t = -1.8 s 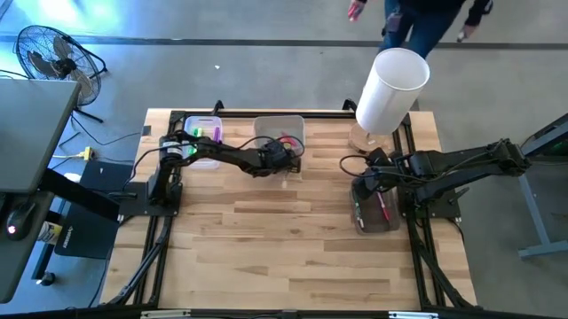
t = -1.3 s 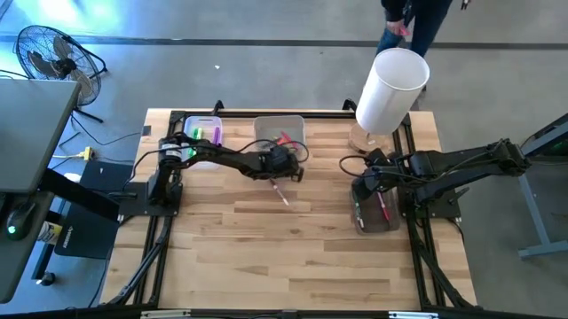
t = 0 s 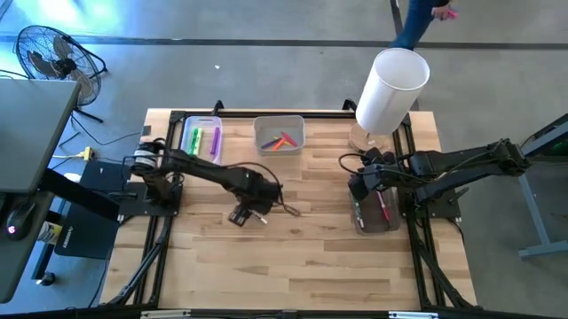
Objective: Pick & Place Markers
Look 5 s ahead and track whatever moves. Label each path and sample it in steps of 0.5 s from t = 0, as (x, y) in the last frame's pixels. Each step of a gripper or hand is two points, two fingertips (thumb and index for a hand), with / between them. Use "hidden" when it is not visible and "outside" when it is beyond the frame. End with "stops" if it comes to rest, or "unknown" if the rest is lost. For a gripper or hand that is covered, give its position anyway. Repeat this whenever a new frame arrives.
pink and white pen: (256, 214) (257, 213) (273, 193) (305, 175) (330, 150) (339, 138) (340, 141) (343, 147) hidden hidden (361, 206)
bystander's left hand: (453, 12)/(452, 18) (434, 13)/(432, 20) (449, 18)/(447, 24) (461, 21)/(460, 26) (463, 21)/(461, 27) (462, 19)/(460, 24) (457, 16)/(455, 22) (456, 15)/(454, 21) (429, 8)/(428, 14) (407, 4)/(405, 8) (401, 4)/(397, 7)
robot's left gripper: (254, 201)/(248, 211) (245, 208)/(244, 211) (258, 200)/(258, 201) (292, 180)/(292, 182) (327, 151)/(327, 153) (335, 143)/(335, 145) (337, 149)/(337, 150) (336, 147)/(337, 152) (314, 126)/(316, 134) (288, 118)/(289, 122) (260, 143)/(260, 143)
robot's right gripper: (351, 176)/(357, 172) (351, 174)/(357, 170) (350, 175)/(356, 170) (347, 174)/(352, 170) (337, 160)/(340, 156) (338, 140)/(342, 135) (337, 135)/(339, 130) (336, 137)/(337, 136) (358, 163)/(359, 162) (368, 192)/(370, 191) (365, 191)/(370, 188)

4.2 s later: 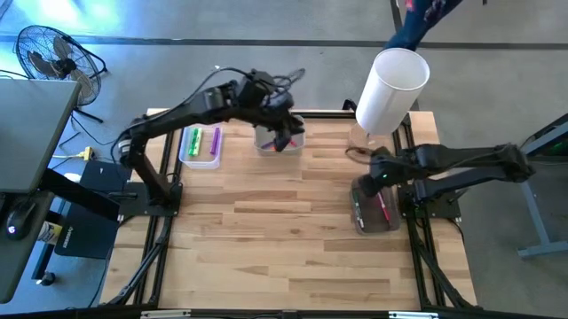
bystander's left hand: (410, 4)/(409, 9) (404, 4)/(402, 8) (399, 4)/(394, 7) outside outside outside (452, 3)/(445, 4) outside outside outside outside
bystander's right hand: outside outside (479, 30)/(477, 38) (472, 54)/(470, 59) (475, 63)/(472, 69) (462, 49)/(458, 54) (468, 51)/(464, 56) (467, 46)/(464, 51) (461, 36)/(457, 41) (454, 26)/(450, 30) outside
robot's left gripper: (304, 124)/(305, 131) (274, 125)/(275, 127) (249, 152)/(249, 152) (239, 171)/(239, 171) (221, 186)/(221, 186) (226, 190)/(226, 190) stops
robot's right gripper: (367, 180)/(368, 180) (367, 195)/(372, 192) (360, 185)/(364, 183) (355, 171)/(357, 169) (355, 169)/(355, 168) (355, 167)/(355, 167) (350, 184)/(350, 184) (363, 186)/(363, 186) (357, 183)/(357, 183) stops

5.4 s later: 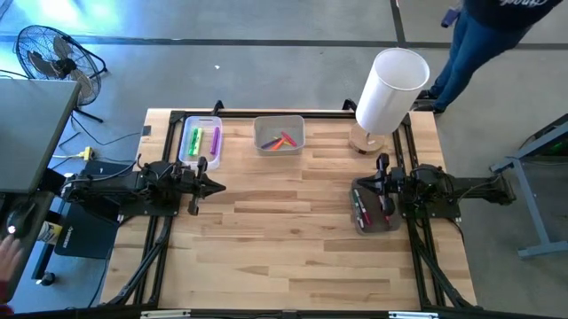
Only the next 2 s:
operator's hand (red sleeve): (0, 248)/(10, 236) (1, 223)/(13, 208) (1, 220)/(16, 206) stops

